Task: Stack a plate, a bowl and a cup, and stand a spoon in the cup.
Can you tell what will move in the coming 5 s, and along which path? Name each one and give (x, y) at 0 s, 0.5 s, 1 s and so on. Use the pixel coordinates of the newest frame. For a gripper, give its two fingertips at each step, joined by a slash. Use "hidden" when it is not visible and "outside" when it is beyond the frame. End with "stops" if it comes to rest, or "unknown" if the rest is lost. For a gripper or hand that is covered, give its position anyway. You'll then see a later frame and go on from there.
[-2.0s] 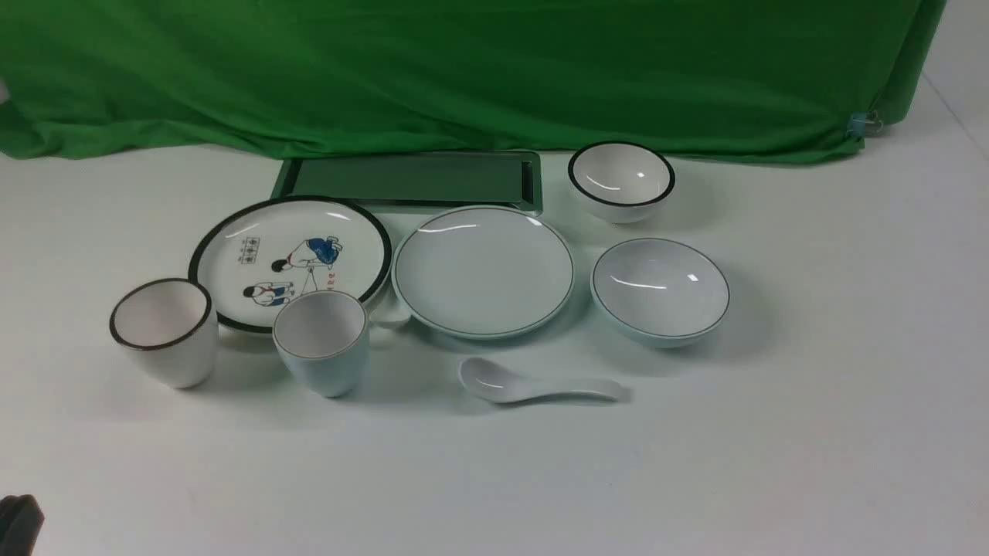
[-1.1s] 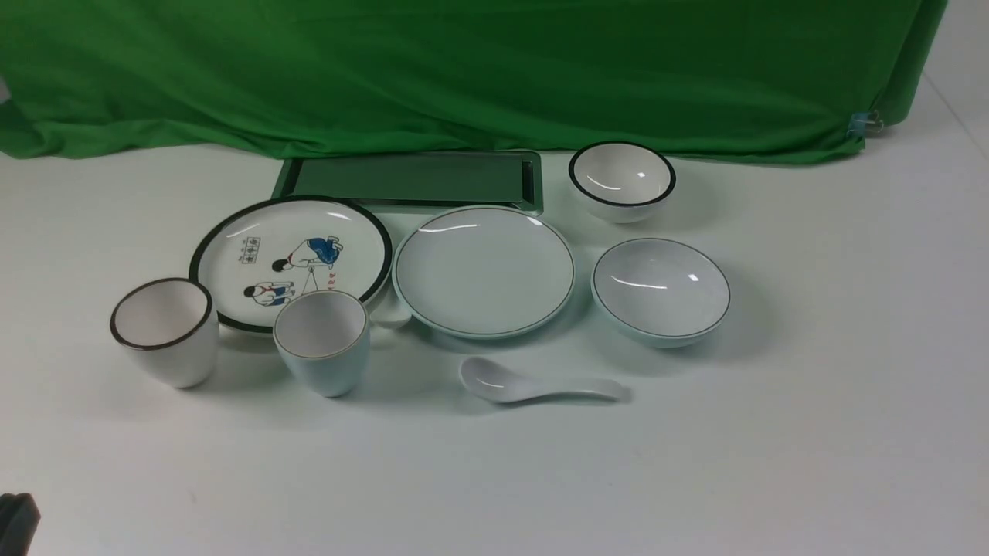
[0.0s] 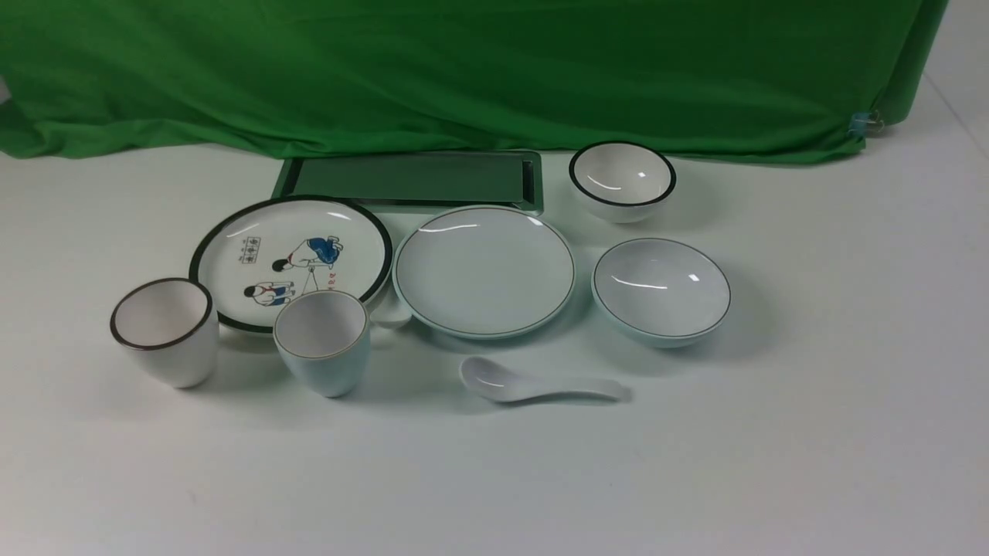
pale blue bowl: (661, 292) (661, 292) (661, 292) (658, 282) (655, 272) (610, 263) (502, 255) (494, 259) stops
pale blue cup: (321, 343) (321, 343) (321, 343) (321, 343) (321, 343) (321, 343) (321, 343) (337, 320) (426, 210) (490, 237) (502, 242)
robot's left gripper: outside outside outside (159, 262)/(159, 262) (239, 286)/(251, 288) (247, 273)/(266, 275) (263, 310)/(296, 314) (304, 309)/(309, 309) (436, 175)/(438, 175) (473, 219)/(480, 221) (378, 113)/(419, 131)
robot's right gripper: outside outside outside (761, 301)/(797, 289) (706, 282)/(722, 279) (623, 194)/(630, 192) (543, 233)/(550, 231) (577, 151)/(605, 137) (662, 28)/(692, 11) (677, 190)/(703, 171) (618, 380)/(646, 343)

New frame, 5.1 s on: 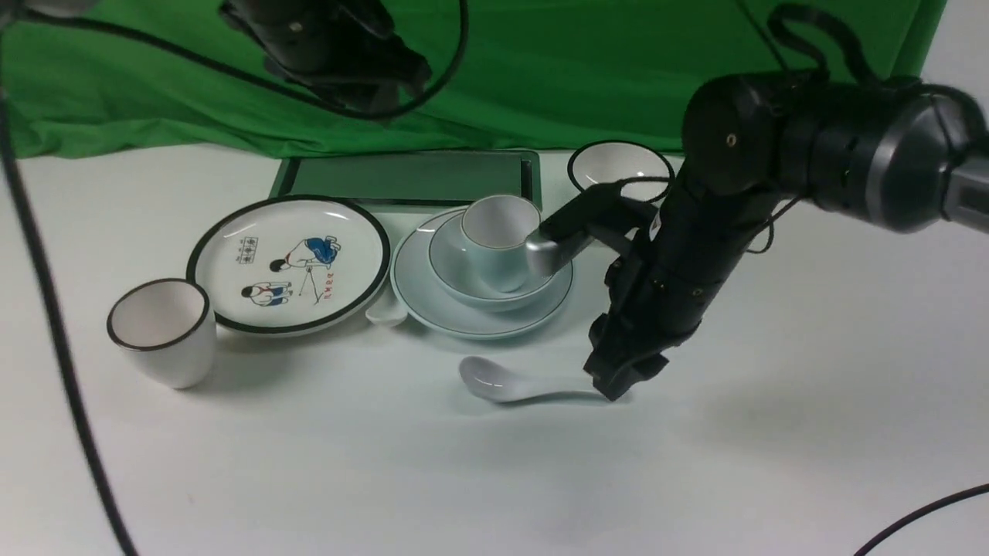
pale ceramic soup spoon: (536, 383) (536, 383) (571, 390) (605, 397) (627, 396) (630, 381) (627, 380) (637, 382) (608, 314) (501, 134) (498, 171)
robot's left gripper: (353, 97)/(388, 112) (221, 130)/(223, 131) (169, 184)/(172, 185) (176, 174)/(179, 174) (189, 178)/(192, 179) (124, 146)/(127, 147) outside/(0, 142) (0, 134)/(4, 134) outside/(3, 128) outside/(2, 119) outside/(1, 119)
robot's right gripper: (605, 386)/(626, 361) (502, 361)/(503, 360) (589, 412)/(589, 411) (661, 430)/(662, 430) (702, 455)/(703, 454) (695, 320)/(697, 319) (636, 318)/(687, 319) (620, 348)/(671, 353) (614, 316)/(630, 314) (485, 89)/(503, 84) (475, 121)/(507, 112)

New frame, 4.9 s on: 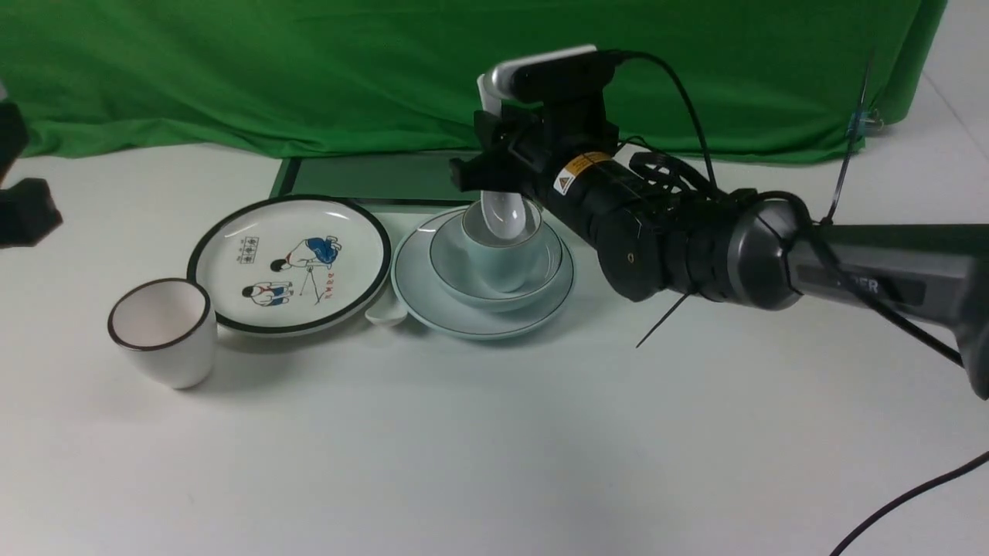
pale ceramic soup spoon: (499, 165) (494, 195) stops
robot's left gripper: outside/(2, 119) outside outside outside outside outside outside outside outside (16, 505)/(20, 505) (29, 506)/(33, 506)
robot's right gripper: (479, 121)/(502, 115) outside (792, 270)/(793, 268) (814, 383)/(815, 382) outside outside outside outside outside stops

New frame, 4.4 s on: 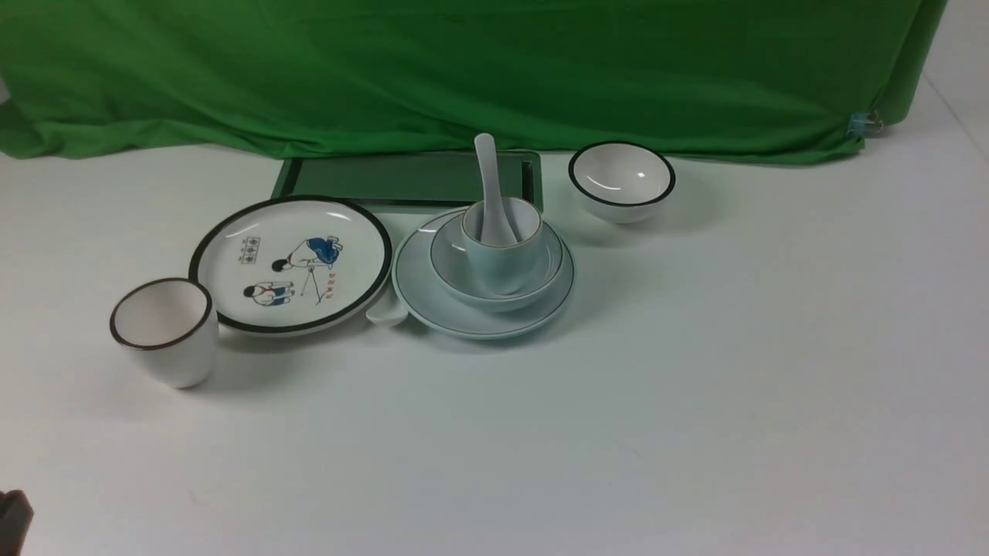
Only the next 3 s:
robot's left gripper: (5, 504)/(9, 504) (30, 506)/(34, 506) stops

